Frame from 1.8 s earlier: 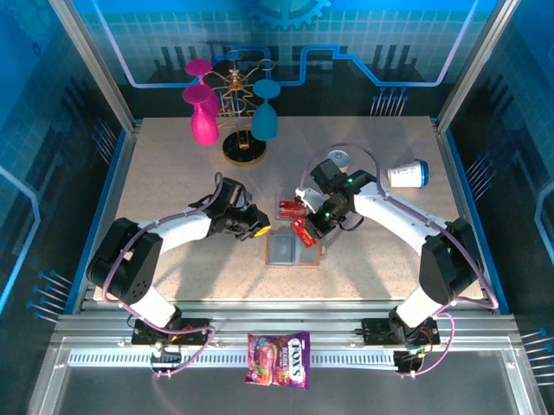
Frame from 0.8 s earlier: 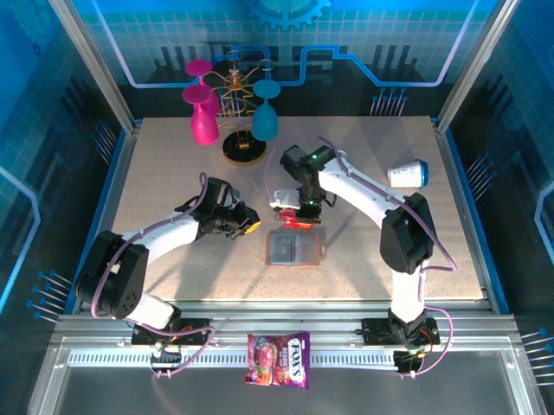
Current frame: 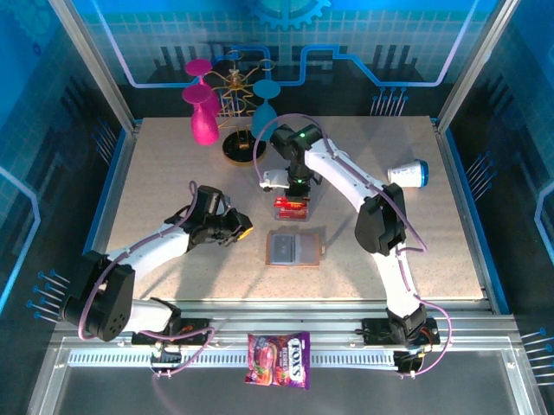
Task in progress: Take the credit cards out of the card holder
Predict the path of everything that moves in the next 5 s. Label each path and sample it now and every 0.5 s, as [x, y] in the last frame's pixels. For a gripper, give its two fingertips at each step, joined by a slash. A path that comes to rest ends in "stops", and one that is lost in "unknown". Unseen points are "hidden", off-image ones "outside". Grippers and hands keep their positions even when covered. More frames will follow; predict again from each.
robot's left gripper: [249, 229]/[252, 227] [250, 227]/[253, 224] [250, 226]/[252, 223] [249, 226]/[252, 223] [255, 228]/[258, 225] [263, 235]/[266, 232] [265, 240]/[267, 238] [267, 246]/[269, 245] stops
robot's right gripper: [294, 201]/[294, 201] [298, 200]/[298, 199] [300, 201]/[300, 200] [299, 200]/[300, 197] [303, 199]/[304, 194] [295, 216]/[298, 213] [287, 233]/[288, 233] [282, 238]/[283, 238] [279, 243]/[283, 244] [280, 246]/[287, 247] [281, 248]/[289, 250]

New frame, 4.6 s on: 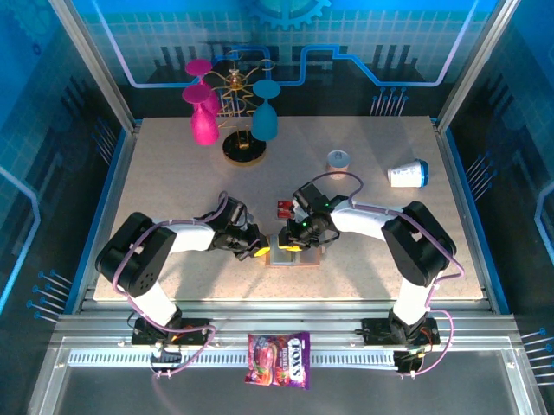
robot's left gripper: [268, 250]/[269, 249] [268, 250]/[269, 249] [267, 250]/[268, 249] [267, 250]/[268, 249] [270, 240]/[274, 237] [277, 241]/[283, 237] [279, 244]/[286, 238] [283, 242]/[288, 237] [292, 233]/[300, 227] [300, 236]/[310, 228] [300, 237]/[310, 228]
robot's right gripper: [281, 246]/[287, 248] [282, 248]/[289, 250] [285, 246]/[292, 248] [288, 247]/[295, 249] [288, 247]/[294, 249] [289, 247]/[295, 250] [289, 247]/[295, 249] [293, 239]/[298, 242] [312, 233]/[319, 235] [321, 233]/[329, 235] [321, 237]/[327, 238]

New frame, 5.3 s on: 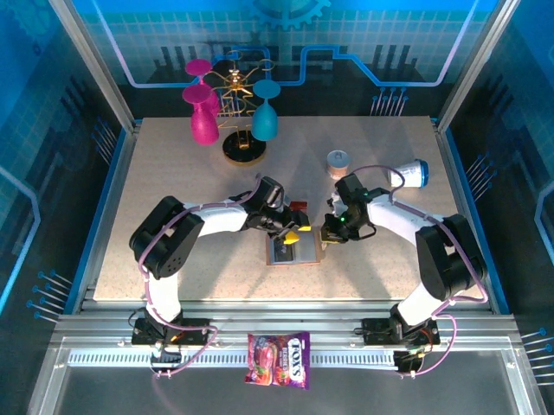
robot's left gripper: [299, 238]/[309, 229] [289, 232]/[299, 223] [280, 236]/[289, 228] [275, 246]/[279, 243] stops
robot's right gripper: [323, 240]/[326, 240] [325, 242]/[328, 242] [317, 235]/[323, 236] [294, 239]/[299, 241] [285, 244]/[290, 246] [284, 246]/[289, 248] [286, 247]/[291, 249] [289, 248]/[295, 249] [291, 247]/[296, 249] stops

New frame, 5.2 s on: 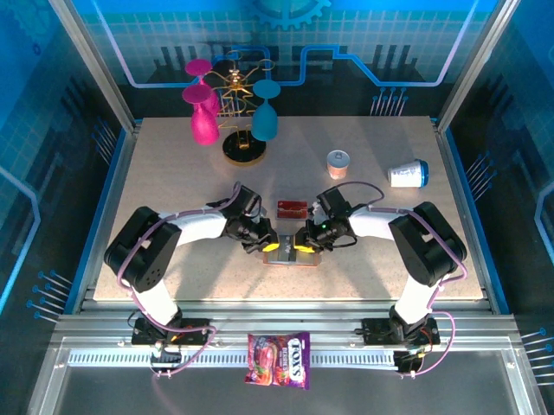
black credit card: [287, 248] [288, 248] [290, 248] [296, 248] [301, 249] [301, 248] [300, 249] [301, 246] [302, 242] [304, 239] [305, 233]
robot's left gripper: [277, 246]/[278, 246] [277, 249]/[278, 248] [277, 249]/[279, 248] [277, 249]/[279, 248] [277, 249]/[279, 248] [278, 247]/[280, 245] [279, 244]/[281, 242] [276, 238]/[278, 236] [274, 239]/[276, 237] [273, 237]/[275, 235] [270, 234]/[272, 233]
robot's right gripper: [295, 246]/[299, 248] [295, 246]/[298, 248] [296, 247]/[298, 248] [303, 245]/[305, 246] [308, 246]/[310, 247] [307, 245]/[310, 246] [305, 247]/[308, 248] [303, 247]/[305, 247] [302, 244]/[303, 244] [307, 238]/[308, 238] [307, 232]/[307, 232]

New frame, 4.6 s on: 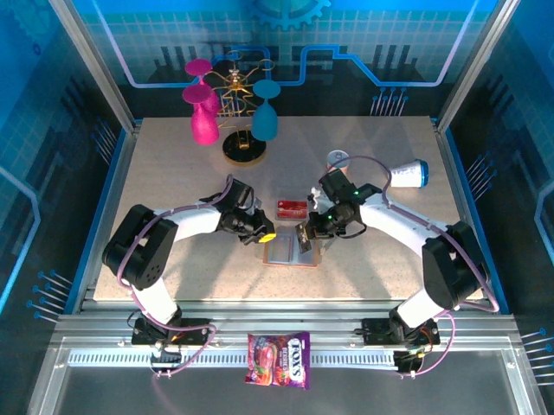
black credit card: [304, 238] [305, 232] [307, 220] [299, 197] [296, 190] [295, 192] stops
robot's left gripper: [273, 237]/[275, 235] [270, 234]/[272, 233] [266, 236]/[268, 235] [264, 236]/[265, 235] [262, 235]/[263, 233] stops
robot's right gripper: [308, 237]/[309, 237] [308, 231]/[308, 230] [305, 220]/[306, 219] [300, 196]/[300, 195] [299, 189]/[299, 188] [297, 189]/[297, 188] [296, 192]/[296, 192] [295, 197]/[295, 194] [297, 191]/[297, 186] [296, 188]/[298, 182] [291, 186]/[295, 183]

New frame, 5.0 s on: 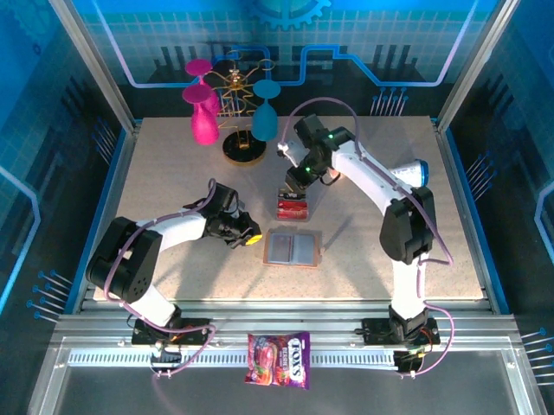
robot's left gripper: [259, 238]/[261, 236] [260, 236]/[262, 235] [264, 239]/[266, 237] [269, 242]/[271, 240] [267, 247]/[269, 246] [268, 250]/[270, 249] stops
robot's right gripper: [291, 186]/[295, 183] [291, 206]/[294, 207] [285, 223]/[288, 224] [285, 232]/[288, 234] [286, 239]/[289, 240] [286, 241]/[289, 242] [284, 246]/[288, 248] [284, 248]/[289, 250] [285, 248]/[291, 251] [288, 250]/[294, 251] [280, 249]/[286, 251]

